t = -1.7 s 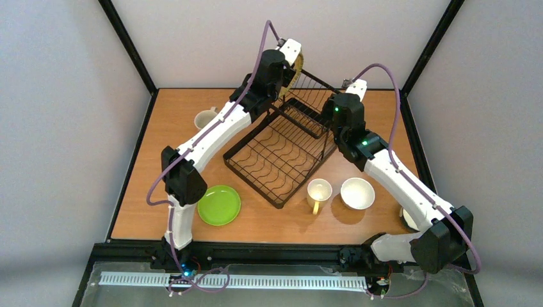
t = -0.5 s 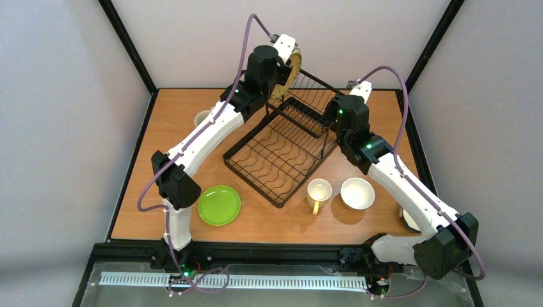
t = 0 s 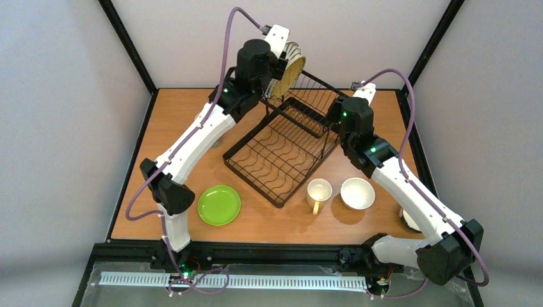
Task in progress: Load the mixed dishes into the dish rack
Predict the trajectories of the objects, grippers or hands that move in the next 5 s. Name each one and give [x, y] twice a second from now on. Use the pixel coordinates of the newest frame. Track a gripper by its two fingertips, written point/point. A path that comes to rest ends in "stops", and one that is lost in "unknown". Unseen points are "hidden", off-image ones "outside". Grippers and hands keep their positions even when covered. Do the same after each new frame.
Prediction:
left gripper: [276, 62]/[285, 68] [249, 84]/[257, 90] [230, 108]/[237, 114] [223, 134]/[231, 141] [216, 161]/[224, 167] [210, 182]/[218, 190] [210, 189]/[217, 197] stops
right gripper: [326, 114]/[333, 122] [316, 117]/[322, 126] [301, 129]/[306, 139] [277, 155]/[281, 166] [254, 182]/[256, 193] [238, 198]/[239, 210] [235, 201]/[237, 210] [232, 203]/[235, 210] [231, 204]/[233, 209] [232, 205]/[233, 209] [235, 200]/[237, 203]

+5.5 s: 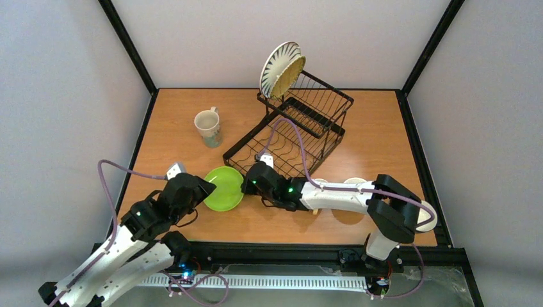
green plate: [224, 188] [230, 176] [228, 176] [225, 179] [223, 180] [221, 178] [219, 173] [235, 132] [261, 99] [291, 90] [296, 89]
left gripper: [211, 183]/[215, 189] [213, 182]/[216, 187] [215, 182]/[218, 187] [218, 181]/[220, 186] [219, 180]/[220, 183] [218, 177]/[219, 180] [216, 173]/[217, 175] [229, 135]/[231, 137] [254, 104]/[257, 107] [286, 95]/[289, 98] [292, 92]/[296, 94]
right gripper: [241, 187]/[243, 190] [249, 175]/[249, 178] [248, 174]/[248, 177] [245, 176]/[246, 179] [243, 177]/[244, 181] [242, 176]/[243, 180] [245, 171]/[246, 176] [270, 151]/[273, 160] [297, 134]/[301, 144] [315, 126]/[321, 133] [317, 122]/[323, 129]

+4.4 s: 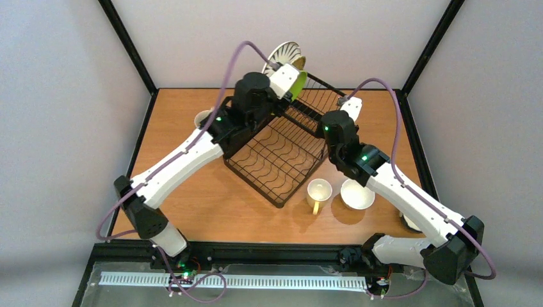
green plate: [290, 90] [295, 89] [300, 88] [291, 83] [290, 82] [290, 83] [291, 85] [288, 83] [287, 81] stops
woven yellow plate: [288, 77] [288, 77] [288, 77] [285, 72] [284, 71] stops
left gripper: [284, 96]/[288, 98] [291, 92]/[294, 95] [298, 89]/[301, 92] [288, 83]/[292, 85] [287, 82]/[291, 85] [288, 83]/[291, 86] [288, 85]/[292, 88] [286, 86]/[289, 88] [284, 84]/[287, 86] stops
right gripper: [315, 126]/[321, 134] [316, 123]/[323, 130] [318, 119]/[325, 126] [316, 119]/[321, 124] [316, 119]/[320, 123] [316, 118]/[319, 121] [315, 116]/[318, 120] stops

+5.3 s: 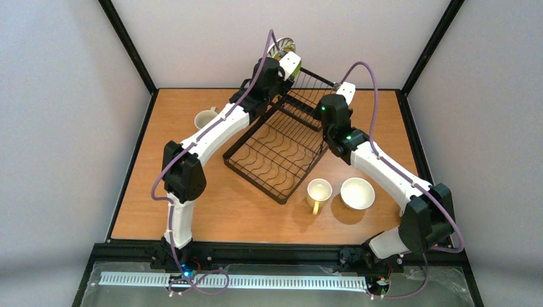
left gripper: [285, 80]/[288, 82] [284, 81]/[288, 83] [285, 78]/[288, 81] [285, 77]/[288, 79] [284, 76]/[288, 78] [282, 74]/[288, 78] [278, 71]/[287, 75] [270, 65]/[279, 71] [261, 67]/[270, 73] [246, 86]/[254, 92] [227, 114]/[236, 120]
right gripper: [314, 112]/[317, 115] [314, 112]/[317, 115] [313, 111]/[317, 115] [313, 111]/[316, 114] [312, 111]/[316, 114] [312, 111]/[316, 114] [313, 111]/[316, 116] [315, 113]/[320, 119] [319, 117]/[325, 124] [322, 122]/[329, 130] [324, 130]/[331, 137]

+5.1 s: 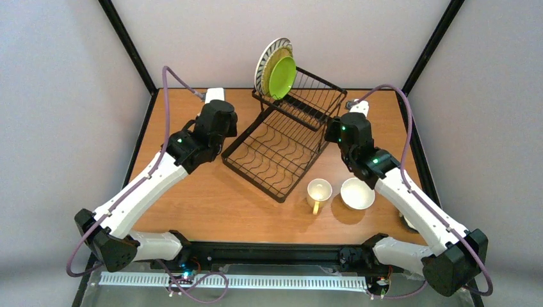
yellow mug: [319, 194] [319, 194] [319, 194] [319, 194] [318, 194] [316, 193] [313, 190] [298, 167] [281, 148] [270, 145] [265, 143]
left gripper: [227, 120]/[236, 126] [227, 135]/[236, 142] [248, 148]/[254, 156] [257, 151]/[261, 159] [260, 153]/[264, 161] [261, 153]/[265, 161] [265, 155]/[267, 161] [261, 159]/[263, 163] [260, 162]/[261, 165] [259, 162]/[259, 165] [256, 162]/[256, 166]
right gripper: [325, 131]/[332, 139] [326, 138]/[333, 146] [322, 170]/[329, 174] [320, 184]/[329, 187] [318, 190]/[329, 194] [319, 193]/[325, 197] [317, 191]/[322, 195] [307, 172]/[310, 178] [292, 148]/[294, 155] [280, 143]/[283, 150] [276, 142]/[278, 148]

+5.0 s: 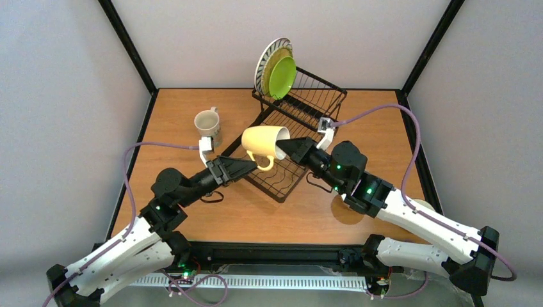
yellow mug: [265, 143] [254, 150] [251, 152] [249, 154] [248, 153] [246, 150] [246, 148] [253, 143] [259, 144] [269, 147] [282, 143]
left gripper: [256, 162]/[256, 166] [260, 165]/[260, 170] [258, 167]/[259, 172] [257, 169]/[257, 174] [257, 168]/[258, 172] [258, 167]/[258, 170] [259, 164]/[259, 168] [262, 160]/[262, 163] [263, 159]/[264, 162] [266, 159]/[269, 161] [279, 155]/[281, 157]
right gripper: [276, 142]/[278, 148] [268, 148]/[270, 154] [266, 150]/[267, 156] [263, 152]/[265, 158] [263, 153]/[265, 159] [264, 154]/[265, 160] [266, 154]/[268, 160] [276, 151]/[280, 157] [284, 144]/[288, 154] [302, 144]/[306, 153] [318, 136]/[323, 144]

